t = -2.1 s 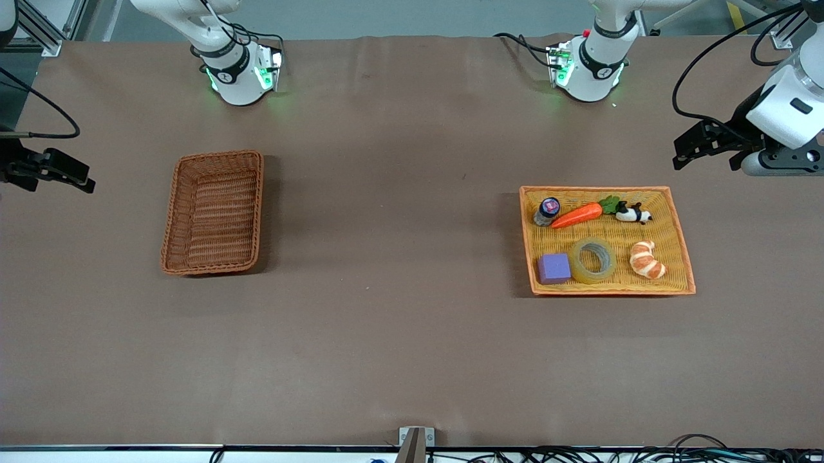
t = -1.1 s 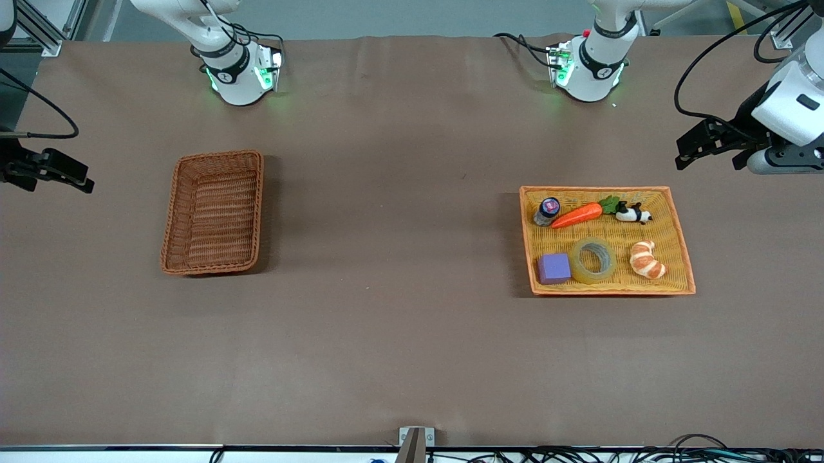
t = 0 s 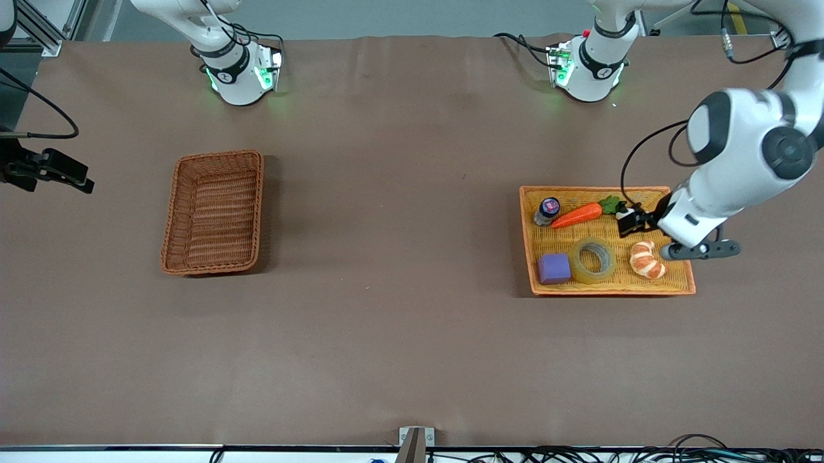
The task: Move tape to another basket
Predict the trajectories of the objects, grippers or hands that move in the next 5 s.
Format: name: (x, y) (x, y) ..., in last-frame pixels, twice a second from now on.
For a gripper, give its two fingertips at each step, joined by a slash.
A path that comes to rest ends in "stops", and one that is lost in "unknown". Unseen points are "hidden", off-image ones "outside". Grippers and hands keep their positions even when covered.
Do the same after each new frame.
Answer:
yellowish tape roll: (592, 260) (592, 260) (593, 259) (595, 258) (607, 251) (547, 242) (465, 231) (383, 221) (367, 219) stops
robot's left gripper: (621, 235)/(660, 232) (602, 259)/(635, 251) (590, 260)/(619, 250) (600, 257)/(609, 253) (621, 247)/(629, 245) (563, 238)/(572, 238) (443, 220)/(451, 221) (381, 219)/(388, 221) (376, 223)/(390, 226) (398, 209)/(435, 215) (488, 214)/(531, 219)
robot's right gripper: (36, 186)/(89, 188) (36, 186)/(89, 188) (36, 186)/(89, 188) (36, 186)/(89, 188) (35, 186)/(88, 188) (34, 186)/(87, 188) (33, 186)/(85, 188) (33, 186)/(86, 188) (47, 192)/(99, 193) (148, 217)/(194, 210) (281, 219)/(319, 216)

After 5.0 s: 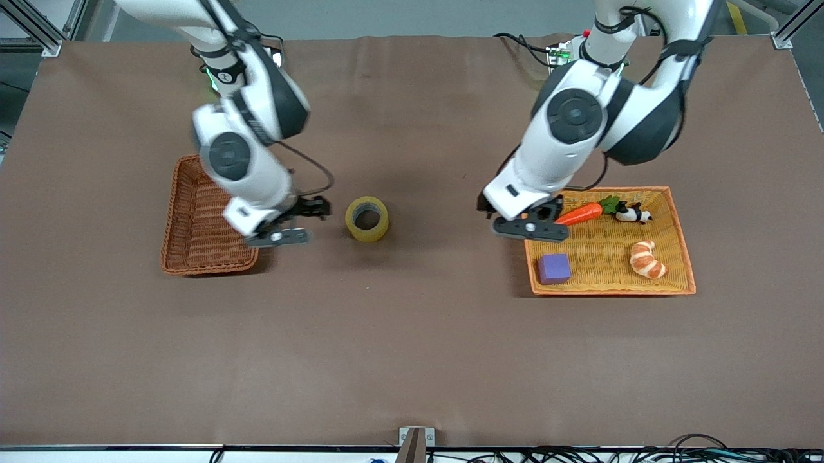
yellowish tape roll: (367, 219) (367, 219) (355, 220) (334, 223) (313, 225) (263, 223) (201, 217) (209, 219) stops
robot's left gripper: (489, 214)/(532, 220) (564, 227)/(609, 226) (612, 216)/(660, 213) (657, 193)/(709, 193) (687, 178)/(739, 178) (671, 173)/(723, 175) (654, 171)/(707, 172) (649, 183)/(700, 184) stops
robot's right gripper: (284, 219)/(321, 216) (339, 213)/(372, 212) (341, 209)/(372, 208) (349, 213)/(358, 214) (325, 221)/(333, 222) (201, 224)/(210, 224) (183, 219)/(191, 218) (187, 219)/(201, 217) (163, 230)/(198, 226) (86, 243)/(131, 239) (31, 199)/(82, 197)

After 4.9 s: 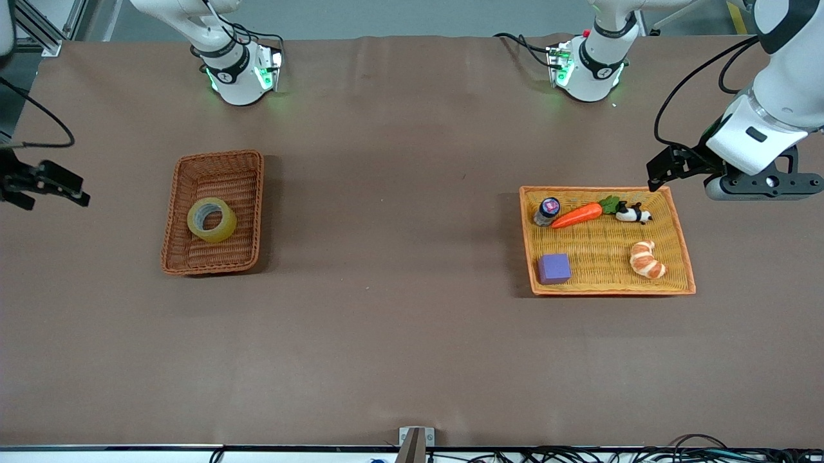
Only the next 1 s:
robot's right gripper: (34, 204)/(85, 201) (30, 188)/(82, 189) (32, 188)/(85, 189)

